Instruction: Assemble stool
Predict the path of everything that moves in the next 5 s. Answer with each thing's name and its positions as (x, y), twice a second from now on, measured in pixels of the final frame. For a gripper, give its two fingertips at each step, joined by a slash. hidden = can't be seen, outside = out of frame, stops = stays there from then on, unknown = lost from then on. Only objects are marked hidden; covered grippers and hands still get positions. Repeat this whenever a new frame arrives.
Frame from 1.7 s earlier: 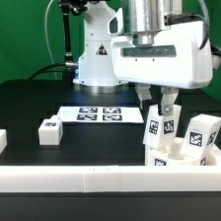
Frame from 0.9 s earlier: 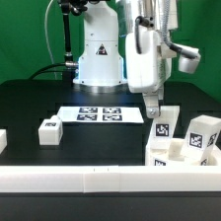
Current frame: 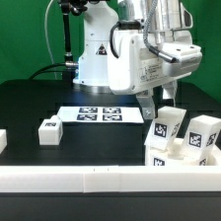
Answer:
gripper: (166, 110)/(153, 116) (166, 101)/(157, 108) (162, 102)/(176, 107) (160, 102)/(187, 105) (158, 104)/(199, 104) (152, 106)/(196, 104) (150, 108)/(188, 104) (148, 109)/(180, 106) (149, 111)/(179, 107) (150, 115)/(178, 109) (147, 115)/(172, 111)

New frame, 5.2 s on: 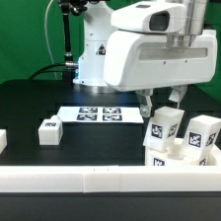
white stool leg: (163, 130) (162, 130) (160, 131) (159, 131) (159, 131) (159, 132) (159, 134) stops
white stool leg: (200, 138) (200, 138) (201, 138) (201, 138) (202, 138) (203, 139) stops
gripper: (151, 114)/(167, 112) (150, 114)/(168, 112) (150, 112)/(172, 115) (152, 111)/(173, 116) (155, 110)/(171, 116) (160, 113)/(165, 119) (165, 114)/(162, 119) (166, 104)/(164, 112) (161, 103)/(171, 111) (163, 103)/(192, 108) (159, 104)/(198, 107)

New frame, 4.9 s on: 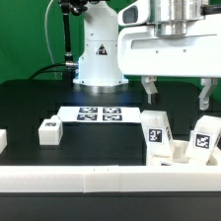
white stool leg: (204, 139) (204, 139) (204, 139) (204, 139) (204, 139) (204, 139) (204, 139) (204, 139) (204, 139) (201, 139) (198, 140)
round white stool seat: (177, 157) (177, 157) (177, 157) (177, 157) (177, 157) (177, 157) (177, 157) (177, 157) (177, 157) (174, 157) (172, 158)
gripper: (159, 104)/(196, 107) (158, 104)/(202, 104) (156, 103)/(199, 101) (154, 103)/(191, 100) (152, 105)/(177, 100) (147, 106)/(172, 101) (150, 113)/(172, 106) (152, 115)/(171, 107) (148, 123)/(166, 114) (152, 122)/(163, 116) (151, 121)/(164, 117)

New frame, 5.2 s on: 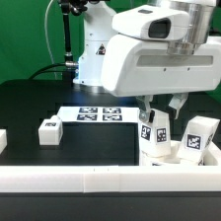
white stool leg: (154, 134) (156, 134) (156, 134) (162, 136) (167, 138) (172, 139) (174, 139) (177, 139) (180, 139) stops
white stool leg: (198, 140) (196, 140) (195, 140) (198, 139) (202, 139) (204, 138) (205, 137) (205, 134) (204, 132) stops
round white stool seat: (171, 158) (170, 158) (168, 157) (171, 157) (174, 157) (176, 157) stops
gripper: (150, 120)/(166, 118) (148, 118)/(170, 120) (147, 119)/(169, 122) (149, 118)/(169, 123) (154, 120)/(166, 126) (167, 121)/(171, 127) (171, 121)/(169, 127) (180, 122)/(175, 127) (184, 115)/(178, 124) (178, 117)/(184, 126) (185, 114)/(211, 120)

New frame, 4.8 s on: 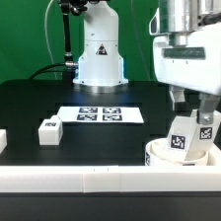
gripper: (182, 113)/(204, 121) (181, 115)/(213, 120) (174, 115)/(219, 118) (168, 116)/(214, 117) (162, 116)/(202, 114) (158, 116)/(193, 113) (166, 119)/(184, 113) (165, 128)/(179, 120) (167, 130)/(180, 124) (166, 128)/(175, 125) (163, 127)/(180, 126)

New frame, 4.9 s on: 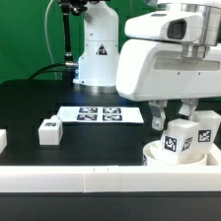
white stool leg: (177, 142) (181, 143) (178, 143) (171, 142) (168, 142) (166, 141) (164, 140) stops
white stool leg: (202, 134) (205, 133) (205, 133) (206, 135) (206, 136) stops
gripper: (163, 128)/(178, 126) (168, 126)/(190, 127) (169, 125)/(192, 129) (166, 124)/(187, 129) (163, 123)/(179, 129) (149, 110)/(180, 119) (128, 98)/(161, 106) (113, 107)/(148, 114) (85, 109)/(118, 115) (59, 111)/(100, 115) (53, 112)/(94, 115)

